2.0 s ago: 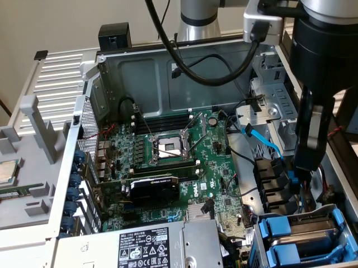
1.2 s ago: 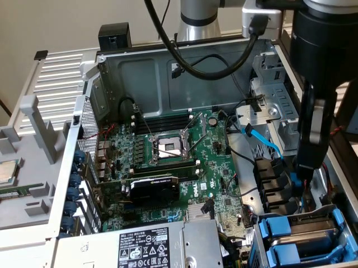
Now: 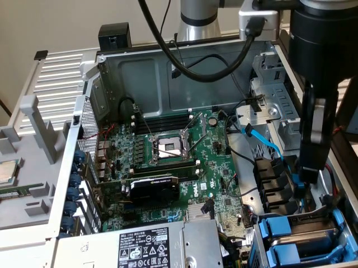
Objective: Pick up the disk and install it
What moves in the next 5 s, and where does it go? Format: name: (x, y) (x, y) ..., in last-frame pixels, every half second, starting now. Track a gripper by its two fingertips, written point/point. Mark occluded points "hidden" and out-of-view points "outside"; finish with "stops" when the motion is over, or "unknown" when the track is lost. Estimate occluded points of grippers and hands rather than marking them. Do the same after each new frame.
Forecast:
multicolored SATA power cable: (320, 182) (319, 183) (319, 182) (320, 180) (320, 178) (321, 176) stops
black robot gripper: (308, 183)/(306, 175) (308, 185)/(305, 177) (308, 184)/(306, 176) (311, 179)/(308, 172) (314, 175)/(311, 167) (317, 170)/(313, 163) (320, 173)/(316, 166) (323, 176)/(319, 169) stops

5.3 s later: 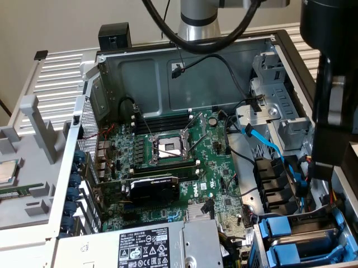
multicolored SATA power cable: (322, 176) (322, 176) (322, 176) (322, 178) (322, 179) (322, 180) (322, 182) (322, 184) (321, 185) stops
black robot gripper: (321, 180)/(318, 172) (320, 179)/(317, 172) (320, 181)/(317, 173) (320, 185)/(316, 177) (320, 189)/(316, 181) (321, 193)/(316, 185) (320, 196)/(316, 188) (320, 199)/(315, 191) (319, 202)/(315, 194) (319, 204)/(314, 197) (319, 206)/(315, 199)

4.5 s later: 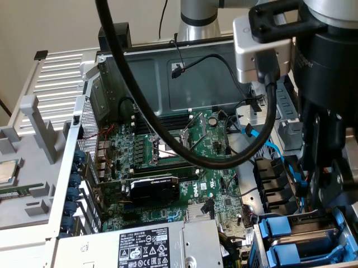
black robot gripper: (319, 204)/(314, 197) (319, 206)/(315, 199) (320, 208)/(315, 201) (320, 210)/(316, 203) (320, 212)/(316, 205) (320, 213)/(315, 206) (319, 214)/(314, 208) (318, 216)/(314, 209) (319, 216)/(314, 210) (323, 214)/(319, 207) (328, 211)/(323, 205)

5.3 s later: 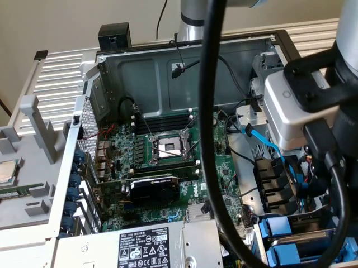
multicolored SATA power cable: (319, 187) (319, 188) (319, 189) (319, 191) (319, 192) (319, 194) (319, 196) hidden hidden hidden hidden
black robot gripper: (331, 209)/(326, 203) (332, 210)/(327, 204) (331, 211)/(327, 205) (330, 212)/(326, 206) (330, 213)/(326, 207) (329, 215)/(325, 208) (328, 216)/(325, 210) stops

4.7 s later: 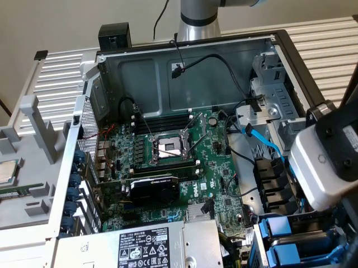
black robot gripper: (327, 218)/(325, 212) (327, 218)/(325, 212) (327, 219)/(325, 213) (327, 220)/(325, 213) (327, 220)/(324, 214) (327, 221)/(324, 214) (326, 220)/(324, 215) (325, 219)/(323, 215) (325, 217)/(324, 212) (325, 213)/(323, 208) (325, 208)/(323, 204)

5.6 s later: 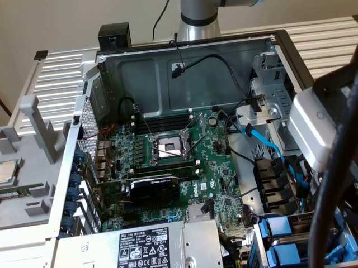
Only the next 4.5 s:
black robot gripper: (324, 203)/(322, 198) (324, 203)/(322, 198) (324, 203)/(322, 198) (324, 203)/(322, 198) (321, 205)/(318, 201) (317, 207)/(314, 203) (314, 210)/(311, 206) (310, 214)/(307, 210) (309, 216)/(305, 212) (308, 218)/(304, 214)

